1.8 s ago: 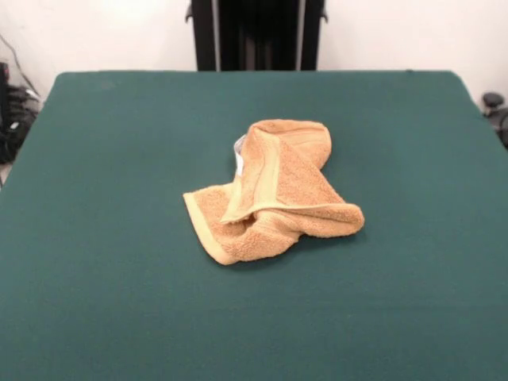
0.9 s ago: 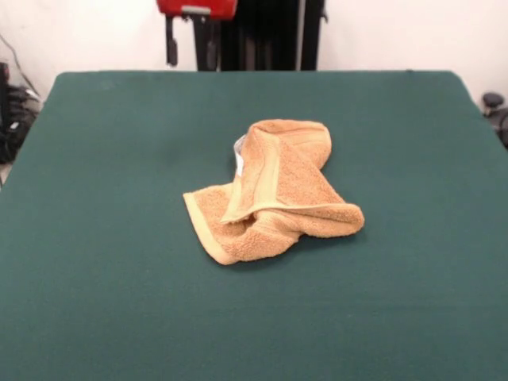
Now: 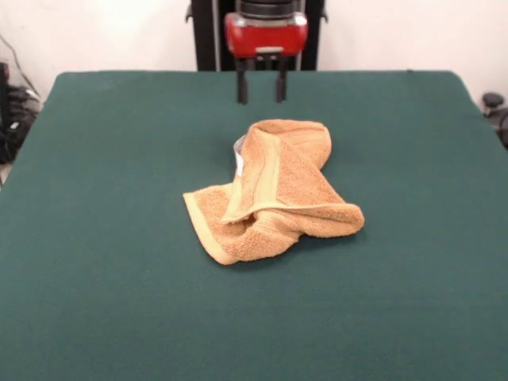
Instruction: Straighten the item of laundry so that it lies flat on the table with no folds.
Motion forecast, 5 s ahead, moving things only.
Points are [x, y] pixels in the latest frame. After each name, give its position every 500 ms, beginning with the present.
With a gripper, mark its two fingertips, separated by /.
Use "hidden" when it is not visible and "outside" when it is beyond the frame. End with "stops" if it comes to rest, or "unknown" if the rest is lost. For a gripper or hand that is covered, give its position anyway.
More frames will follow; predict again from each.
orange towel: [271, 194] [271, 194] [271, 194] [271, 195] [271, 195] [271, 195] [271, 196] [271, 195] [271, 194] [280, 183] [271, 167]
gripper: [285, 96]/[258, 98] [319, 110]/[292, 111] [304, 129]/[276, 130] [305, 145]/[278, 146] [306, 153]/[278, 153] [303, 155]/[275, 155] [300, 157]/[272, 157] [285, 158]/[285, 158] [279, 159]/[279, 159] [302, 125]/[302, 125] [280, 92]/[280, 92]

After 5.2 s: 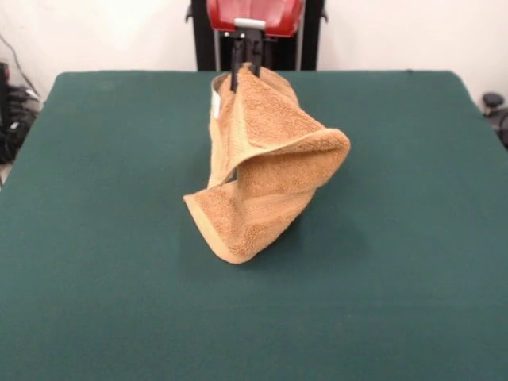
orange towel: [262, 160] [259, 157] [220, 134] [172, 125] [151, 128] [129, 117] [71, 106] [54, 102] [78, 146] [143, 192] [189, 189]
gripper: [255, 88]/[255, 88] [248, 84]/[248, 84] [197, 65]/[197, 65] [130, 68]/[130, 68] [105, 75]/[105, 75] [88, 57]/[88, 57] [46, 36]/[46, 36] [18, 35]/[18, 35] [65, 79]/[65, 79] [158, 109]/[158, 109] [199, 102]/[199, 102]

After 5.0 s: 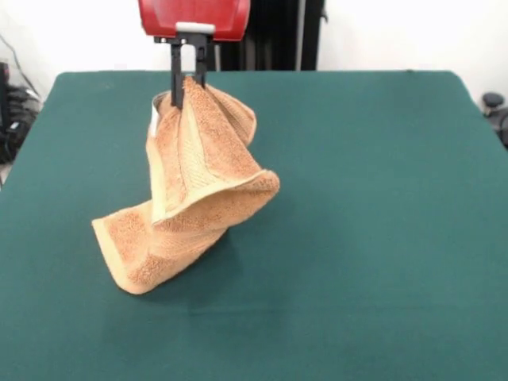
orange towel: [189, 189] [190, 190] [206, 207] [224, 225] [224, 225] [224, 225] [224, 225] [224, 225] [224, 225] [231, 221] [240, 218]
gripper: [199, 102]/[199, 102] [195, 96]/[168, 93] [224, 91]/[185, 85] [220, 83]/[182, 76] [200, 108]/[161, 99] [189, 153]/[151, 143] [199, 162]/[162, 149] [206, 172]/[169, 162] [206, 194]/[175, 188] [261, 194]/[230, 191] [283, 191]/[252, 189]

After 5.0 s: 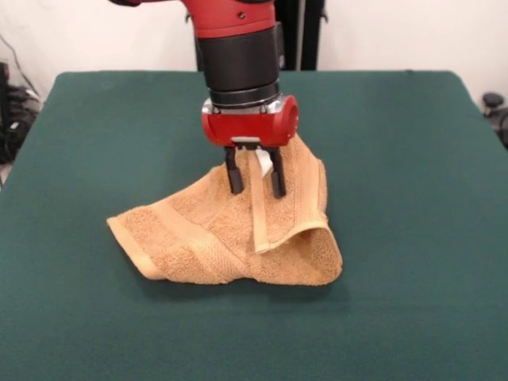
gripper: [283, 191]/[252, 189] [285, 188]/[255, 186] [262, 180]/[232, 179] [194, 172]/[167, 170] [195, 175]/[164, 172] [267, 183]/[231, 182] [227, 189]/[192, 187] [246, 196]/[213, 196] [327, 196]/[292, 197] [367, 187]/[331, 189] [362, 183]/[327, 184]

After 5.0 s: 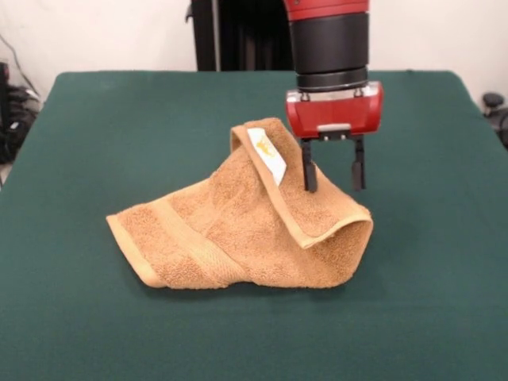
gripper: [362, 183]/[327, 184] [292, 181]/[259, 181] [197, 177]/[169, 174] [225, 180]/[195, 179] [257, 200]/[226, 199] [213, 214]/[184, 213] [212, 215]/[183, 215] [211, 214]/[182, 215] [206, 205]/[177, 205] [196, 136]/[166, 136] [226, 112]/[199, 113]

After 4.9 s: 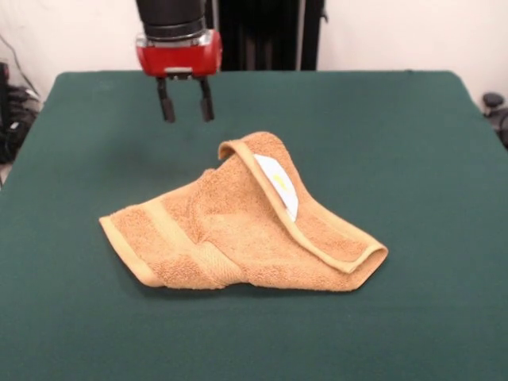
gripper: [213, 115]/[185, 116] [241, 112]/[215, 114] [251, 110]/[225, 112] [247, 106]/[218, 105] [205, 125]/[177, 126] [176, 138]/[150, 139] [206, 147]/[176, 148] [241, 153]/[209, 154] [255, 152]/[223, 153] [248, 167]/[220, 168] [264, 174]/[238, 176]

